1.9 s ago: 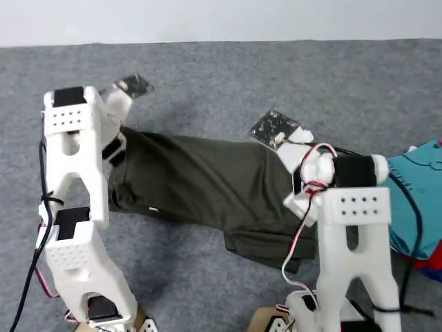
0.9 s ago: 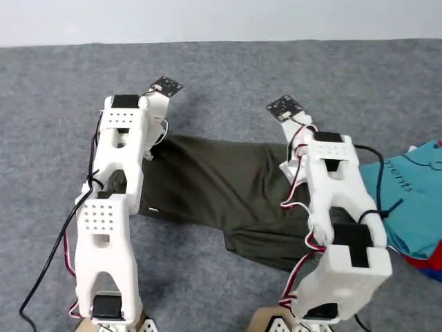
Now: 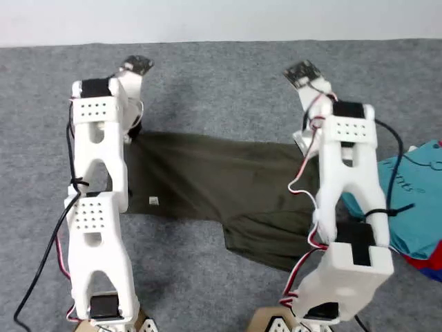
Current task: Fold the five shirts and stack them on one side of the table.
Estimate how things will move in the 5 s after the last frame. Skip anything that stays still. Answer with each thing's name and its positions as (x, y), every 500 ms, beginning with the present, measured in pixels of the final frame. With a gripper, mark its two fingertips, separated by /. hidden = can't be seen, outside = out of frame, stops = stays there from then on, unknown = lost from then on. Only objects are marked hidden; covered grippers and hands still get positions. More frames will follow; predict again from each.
left gripper: (130, 140)/(135, 137) (151, 145)/(156, 142) (153, 145)/(157, 142) (146, 143)/(151, 139) (135, 139)/(140, 136) (125, 129)/(130, 127) (122, 136)/(126, 133) (123, 183)/(128, 180) (112, 190)/(118, 187) (106, 173)/(112, 170) (107, 155)/(113, 152)
right gripper: (306, 149)/(310, 146) (289, 150)/(293, 147) (289, 150)/(293, 147) (298, 150)/(302, 147) (310, 150)/(314, 147) (307, 137)/(317, 131) (293, 136)/(305, 129) (289, 162)/(301, 156) (292, 163)/(304, 157) stops

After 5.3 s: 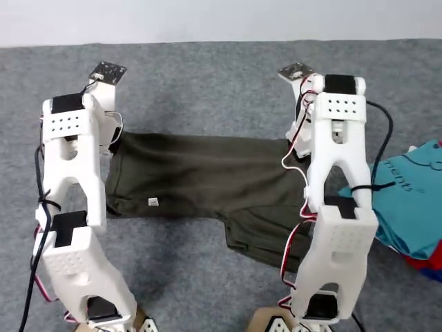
dark olive green shirt: (221, 190) (221, 190) (221, 190) (221, 190) (221, 190) (220, 189) (219, 186) (216, 179) stops
left gripper: (110, 154)/(116, 151) (84, 159)/(91, 157) (65, 163)/(72, 161) (65, 162)/(72, 160) (65, 161)/(72, 159) (68, 160)/(75, 158) (73, 159)/(80, 157) (76, 164)/(83, 162) (77, 166)/(84, 164) (79, 166)/(86, 164) (83, 165)/(90, 163)
right gripper: (297, 160)/(309, 154) (289, 216)/(298, 204) (280, 261)/(287, 244) (274, 268)/(281, 249) (274, 264)/(278, 253) (272, 246)/(275, 240) (270, 218)/(273, 213) (271, 181)/(274, 176) (275, 156)/(280, 150) (273, 165)/(282, 158) (269, 185)/(281, 177)

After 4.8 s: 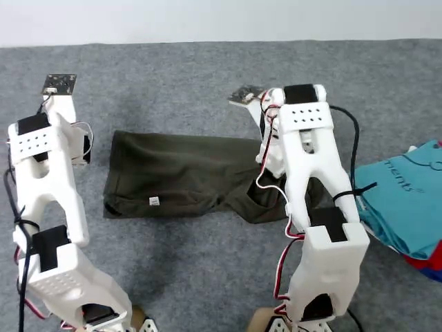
left gripper: (81, 165)/(88, 163) (86, 164)/(93, 162) (88, 168)/(95, 166) (88, 168)/(95, 166) (88, 168)/(95, 166) (87, 168)/(94, 166) (86, 168)/(93, 166) outside outside outside (10, 259)/(18, 252)
right gripper: (270, 180)/(282, 172) (269, 192)/(280, 185) (265, 173)/(274, 167) (287, 160)/(295, 155) (285, 158)/(293, 153) (257, 155)/(266, 149) (225, 182)/(235, 176) (194, 172)/(204, 165) (161, 161)/(173, 154) (131, 165)/(148, 158) (113, 190)/(133, 180)

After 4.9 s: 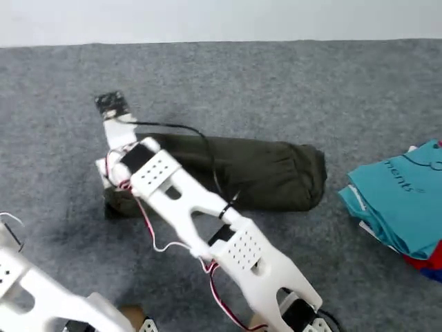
dark olive green shirt: (213, 175) (213, 175) (191, 178) stops
left gripper: (8, 259)/(16, 252) (19, 259)/(27, 252) (20, 258)/(28, 252) (30, 251)/(37, 246) (55, 226)/(62, 221) (71, 194)/(82, 190) (84, 196)/(103, 194) (89, 195)/(111, 193) (94, 189)/(113, 186) (103, 183)/(111, 180) (97, 172)/(103, 169)
right gripper: (113, 187)/(132, 178) (116, 199)/(138, 189) (118, 197)/(132, 191) (119, 197)/(133, 191) (137, 179)/(153, 172) (225, 145)/(240, 140) (298, 163)/(310, 160) (323, 187)/(334, 186) (322, 186)/(333, 185) (318, 185)/(330, 184) (318, 183)/(329, 182)

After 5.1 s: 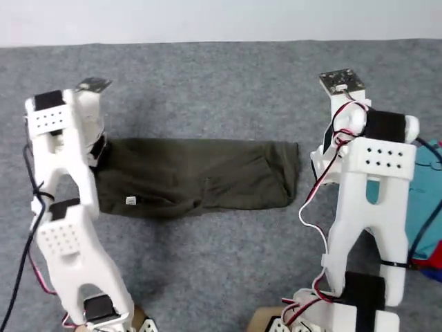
dark olive green shirt: (191, 176) (218, 176) (232, 174) (240, 173) (242, 172) stops
left gripper: (95, 169)/(101, 167) (162, 155)/(167, 154) (224, 151)/(229, 153) (253, 155)/(259, 157) (263, 156)/(269, 158) (256, 150)/(261, 152) (248, 144)/(254, 146) (262, 149)/(270, 152) (247, 137)/(258, 141) (178, 126)/(190, 129) (131, 138)/(142, 139)
right gripper: (318, 183)/(329, 181) (342, 186)/(353, 185) (357, 211)/(368, 211) (345, 239)/(356, 239) (344, 241)/(355, 241) (347, 244)/(358, 244) (351, 247)/(362, 248) (352, 248)/(363, 249) (352, 248)/(363, 249) (329, 228)/(340, 228) (303, 197)/(313, 195)

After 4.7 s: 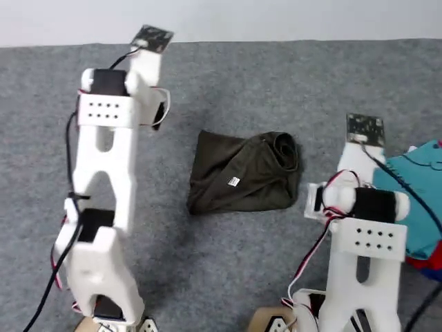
left gripper: (145, 127)/(157, 129) (121, 145)/(132, 145) (99, 163)/(109, 161) (99, 164)/(109, 162) (102, 169)/(112, 167) (110, 169)/(120, 167) (113, 169)/(123, 167) (114, 169)/(124, 167) (114, 169)/(125, 167) (118, 168)/(128, 167) (121, 168)/(131, 167)
right gripper: (314, 214)/(325, 214) (295, 186)/(306, 182) (277, 160)/(287, 151) (258, 160)/(272, 149) (252, 164)/(264, 155) (264, 154)/(270, 149) (264, 154)/(270, 149) (262, 157)/(267, 152) (259, 160)/(264, 155) (276, 178)/(281, 174) (293, 196)/(298, 190)

